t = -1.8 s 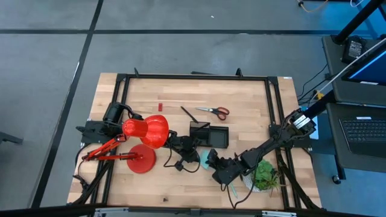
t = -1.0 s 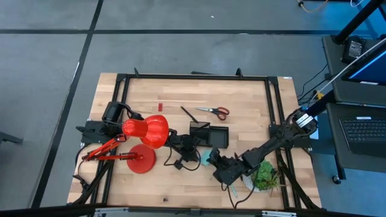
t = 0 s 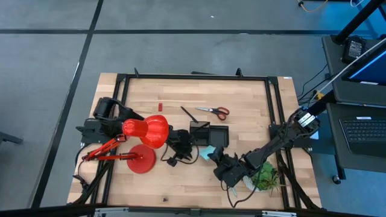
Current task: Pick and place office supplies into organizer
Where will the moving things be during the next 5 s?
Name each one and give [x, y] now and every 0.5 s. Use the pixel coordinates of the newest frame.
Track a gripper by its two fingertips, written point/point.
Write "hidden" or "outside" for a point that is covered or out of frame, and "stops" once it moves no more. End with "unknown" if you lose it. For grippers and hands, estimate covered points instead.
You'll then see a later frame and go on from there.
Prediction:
light blue sticky note pad: [208, 153] [211, 149] [214, 145] [217, 138] [219, 135] [219, 135] [220, 133] [219, 134] [217, 134] stops
robot's left gripper: [193, 159]/[192, 160] [186, 153]/[185, 154] [178, 139]/[178, 139] [177, 135]/[177, 136] [177, 134]/[177, 134] [178, 130]/[178, 130] stops
robot's right gripper: [208, 155]/[208, 155] [206, 151]/[206, 151] [214, 147]/[214, 146] [217, 140]/[217, 140] [220, 135]/[220, 134] [221, 137]/[221, 137] [221, 136]/[221, 136] [221, 137]/[221, 137] [218, 137]/[218, 137] stops

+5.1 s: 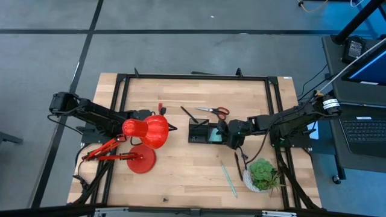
robot's right gripper: [219, 136]/[216, 134] [220, 134]/[217, 132] [221, 133]/[219, 129] [221, 133]/[220, 129] [232, 133]/[234, 129] [243, 149]/[246, 146] [244, 153]/[246, 149] [244, 155]/[246, 152] stops

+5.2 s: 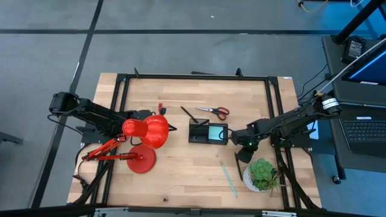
robot's right gripper: [246, 156]/[247, 155] [237, 151]/[237, 151] [214, 139]/[214, 139] [204, 140]/[204, 140] [204, 138]/[204, 138] [204, 138]/[204, 137] [204, 138]/[204, 137] [204, 139]/[204, 136] [216, 141]/[217, 138] [231, 153]/[234, 151] [241, 156]/[244, 154]

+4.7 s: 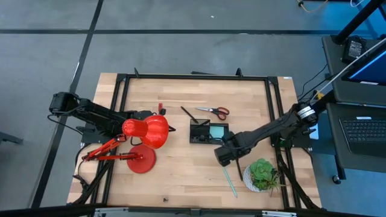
black pen: [238, 166] [238, 166] [238, 166] [238, 166] [238, 166] [238, 166] [238, 166] [238, 166] [238, 166] [235, 164] [228, 160]
robot's right gripper: [234, 154]/[236, 152] [239, 154]/[241, 152] [236, 153]/[239, 151] [233, 156]/[239, 152] [234, 157]/[240, 155] [234, 157]/[240, 155] [233, 160]/[239, 157] [234, 159]/[238, 158] [235, 158]/[237, 157] [232, 158]/[234, 157] [221, 154]/[223, 152]

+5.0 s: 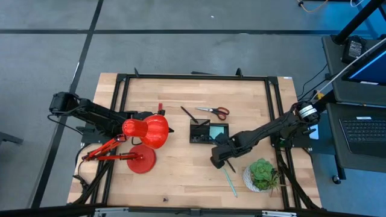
black pen: [228, 160] hidden hidden hidden hidden hidden hidden hidden [203, 123] stops
robot's right gripper: [221, 154]/[223, 152] [203, 133]/[204, 131] [194, 112]/[195, 110] [191, 114]/[192, 111] [190, 119]/[190, 117] [194, 123]/[195, 121] [193, 123]/[195, 120] [197, 123]/[200, 118] [213, 139]/[217, 134] [217, 159]/[221, 155] [219, 162]/[224, 158]

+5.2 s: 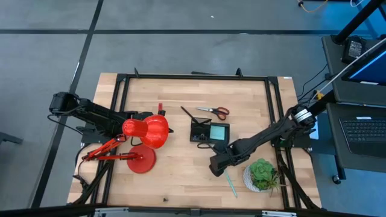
teal pencil: [229, 180] [229, 180] [229, 178] [234, 175] [234, 175] [233, 175] [233, 175] [230, 172] [216, 157] hidden hidden
robot's right gripper: [220, 164]/[224, 160] [220, 166]/[224, 162] [222, 164]/[224, 163] [223, 164]/[223, 163] [223, 165]/[225, 163] [224, 165]/[225, 164] [220, 164]/[221, 164] [216, 161]/[216, 161] [202, 150]/[202, 149] [198, 122]/[198, 122] [189, 106]/[190, 105]

